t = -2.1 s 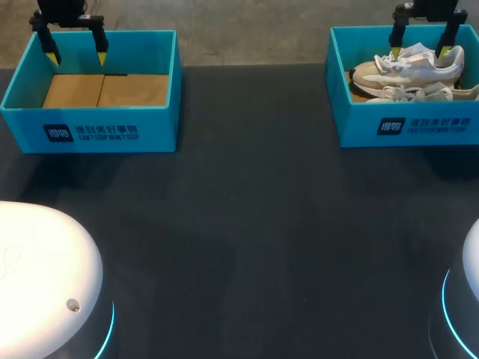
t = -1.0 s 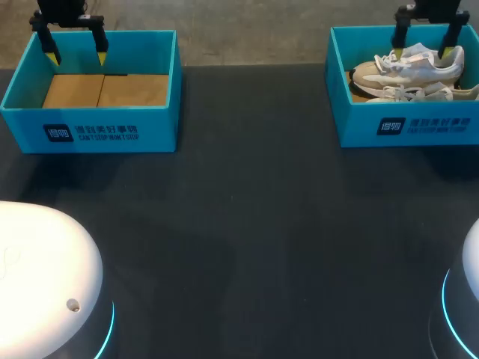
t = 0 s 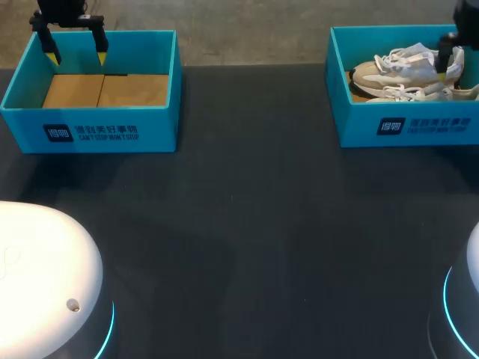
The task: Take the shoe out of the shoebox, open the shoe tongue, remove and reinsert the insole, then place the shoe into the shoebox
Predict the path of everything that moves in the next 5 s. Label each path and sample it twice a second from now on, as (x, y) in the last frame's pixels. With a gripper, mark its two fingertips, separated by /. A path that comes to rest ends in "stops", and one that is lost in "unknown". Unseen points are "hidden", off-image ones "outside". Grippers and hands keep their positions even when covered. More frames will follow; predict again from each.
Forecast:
robot's right gripper: (443, 81)/outside (452, 83)/outside (465, 86)/outside (471, 92)/outside (473, 97)/outside (471, 103)/outside (463, 108)/outside (464, 106)/outside (472, 108)/outside (470, 108)/outside (463, 111)/outside

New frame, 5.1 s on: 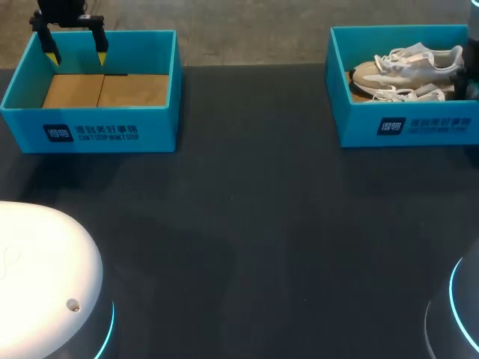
white sneaker: (413, 108) (413, 108) (411, 108) (417, 94) (424, 77) (434, 68) (431, 61) (412, 79) (379, 125) (349, 160) (322, 182)
robot's right gripper: (463, 113)/outside (461, 116)/outside (468, 115)/(475, 115) (475, 98)/outside outside outside outside outside (451, 132)/(459, 133) (441, 147)/(450, 148) (402, 181)/(409, 182)

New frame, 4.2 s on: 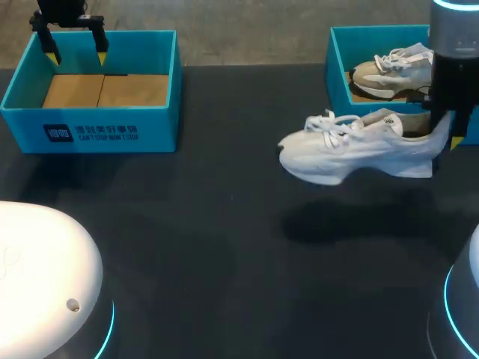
white sneaker: (364, 147) (338, 169) (312, 191) (288, 214) (272, 236) (265, 247) (261, 248) stops
robot's right gripper: (440, 147)/(448, 147) (431, 155)/(439, 156) (386, 194)/(393, 195) (360, 216)/(367, 217) (343, 232)/(350, 233) (334, 248)/(341, 249) (331, 247)/(338, 248) (328, 245)/(337, 246) (308, 237)/(348, 242) (312, 220)/(356, 219) (331, 215)/(367, 203)

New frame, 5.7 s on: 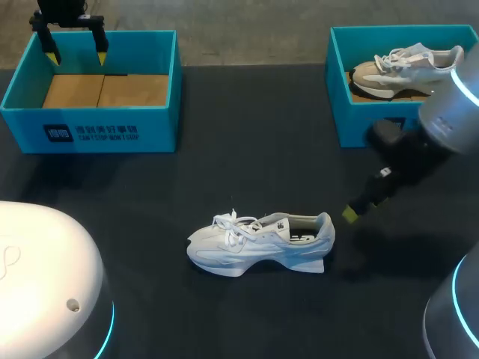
robot's right gripper: (348, 219)/(371, 204) (368, 221)/(374, 199) (372, 226)/(378, 196) (369, 244)/(372, 209) (360, 242)/(361, 209) (365, 251)/(365, 218) (351, 256)/(351, 222) (337, 257)/(337, 223) (324, 259)/(324, 225) (316, 260)/(315, 226) (308, 261)/(307, 227)

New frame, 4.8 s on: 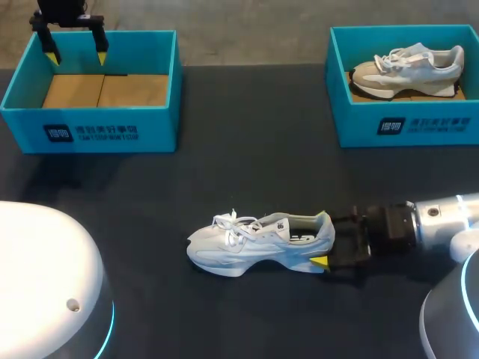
robot's left gripper: (61, 62)/(100, 62) (61, 62)/(100, 62) (61, 62)/(100, 62) (61, 62)/(100, 62) (84, 65)/(125, 64) (132, 96)/(174, 96) (164, 122)/(206, 122) (170, 124)/(213, 123) (206, 155)/(251, 158) (233, 185)/(277, 193) (244, 192)/(289, 200)
robot's right gripper: (310, 260)/(310, 226) (305, 263)/(304, 228) (302, 259)/(301, 231) stops

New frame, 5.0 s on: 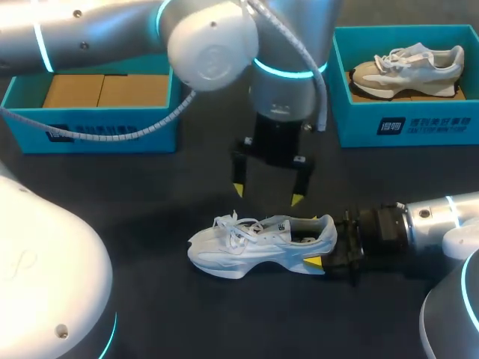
robot's left gripper: (244, 192)/(289, 200) (256, 216)/(300, 223) (254, 223)/(296, 231) (248, 228)/(288, 237) (242, 229)/(283, 238) (241, 225)/(278, 232) (252, 227)/(273, 229) (262, 230)/(264, 230) (242, 233)/(243, 233) (218, 237)/(220, 237) (214, 247)/(217, 246)

